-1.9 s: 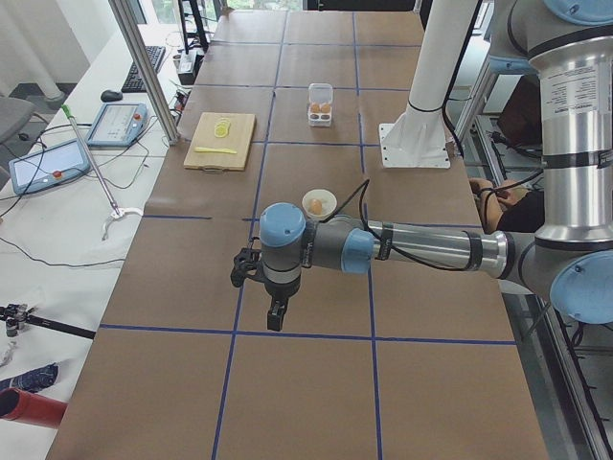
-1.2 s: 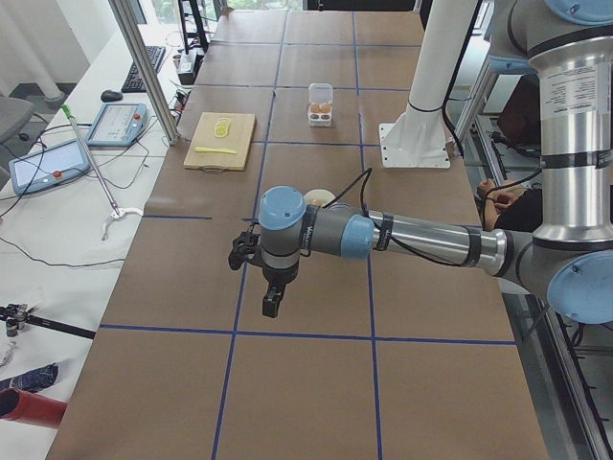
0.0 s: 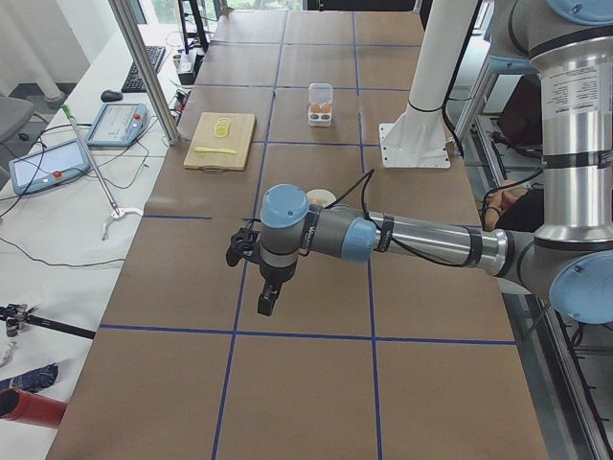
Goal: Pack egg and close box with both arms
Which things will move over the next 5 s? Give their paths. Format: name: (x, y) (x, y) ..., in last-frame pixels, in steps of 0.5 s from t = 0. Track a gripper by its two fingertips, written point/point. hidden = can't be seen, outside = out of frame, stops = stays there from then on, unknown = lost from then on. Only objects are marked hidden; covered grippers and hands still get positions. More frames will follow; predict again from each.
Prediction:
robot's left gripper: (267, 312)/(280, 282) (270, 296)/(285, 268) (278, 265)/(297, 242) (295, 228)/(317, 213) (312, 206)/(333, 194) (317, 205)/(336, 198) (314, 206)/(332, 200) (310, 206)/(328, 200) (309, 207)/(326, 202) stops
robot's right gripper: (322, 13)/(320, 6) (322, 13)/(320, 7) (322, 15)/(319, 9) (324, 18)/(320, 13) (325, 19)/(321, 14) stops

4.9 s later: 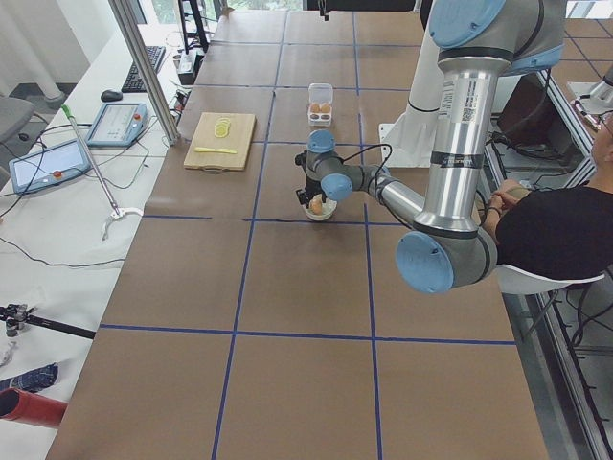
brown egg: (316, 206) (316, 206) (316, 206) (316, 202) (316, 195) (316, 167) (316, 126) (318, 113) (320, 112) stops
robot's left gripper: (307, 207)/(323, 203) (308, 209)/(323, 204) (308, 211)/(323, 206) (308, 208)/(320, 204) (309, 195)/(321, 191) (308, 170)/(317, 165) (315, 134)/(321, 126) (321, 110)/(324, 102) (322, 110)/(324, 101) (323, 113)/(325, 105) (323, 117)/(326, 103)

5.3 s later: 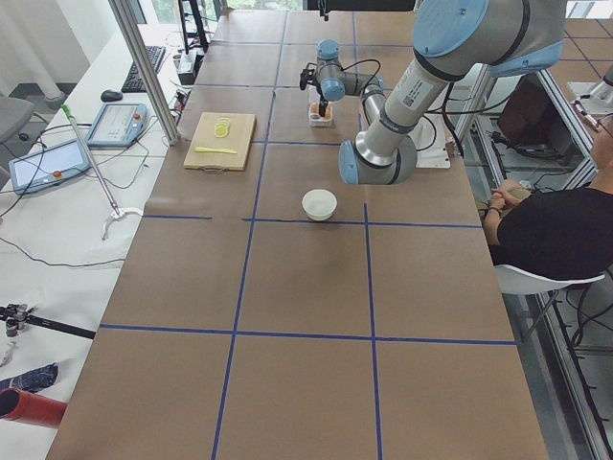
robot's left gripper: (323, 117)/(326, 101) (321, 126)/(325, 109) (309, 140)/(315, 122) (294, 157)/(303, 140) (275, 183)/(288, 167) (266, 236)/(286, 218) (262, 302)/(282, 277) (261, 323)/(279, 294) (267, 323)/(283, 293) (288, 325)/(295, 292) (305, 329)/(308, 296)
robot's right gripper: (327, 23)/(322, 18) (324, 29)/(321, 24) (314, 59)/(313, 53) (316, 102)/(318, 96) (315, 100)/(317, 94) (305, 67)/(310, 64) (299, 28)/(303, 25) (307, 12)/(306, 6) (321, 10)/(319, 3) (325, 11)/(323, 4) (326, 12)/(324, 5)

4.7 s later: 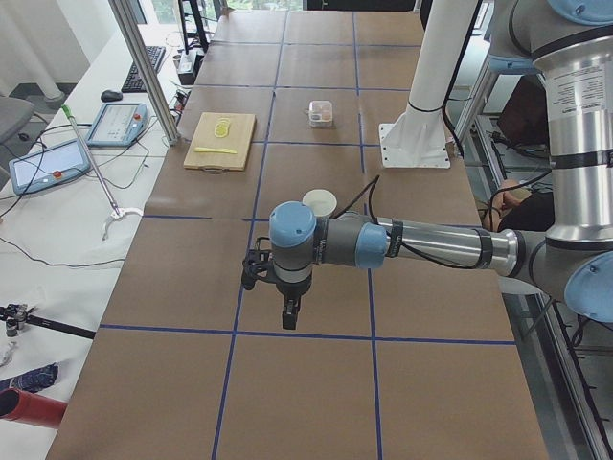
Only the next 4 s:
robot's left gripper: (294, 326)/(299, 292) (305, 327)/(308, 294) (293, 319)/(297, 286) (279, 308)/(284, 276) (284, 315)/(288, 282) (296, 326)/(300, 293) stops

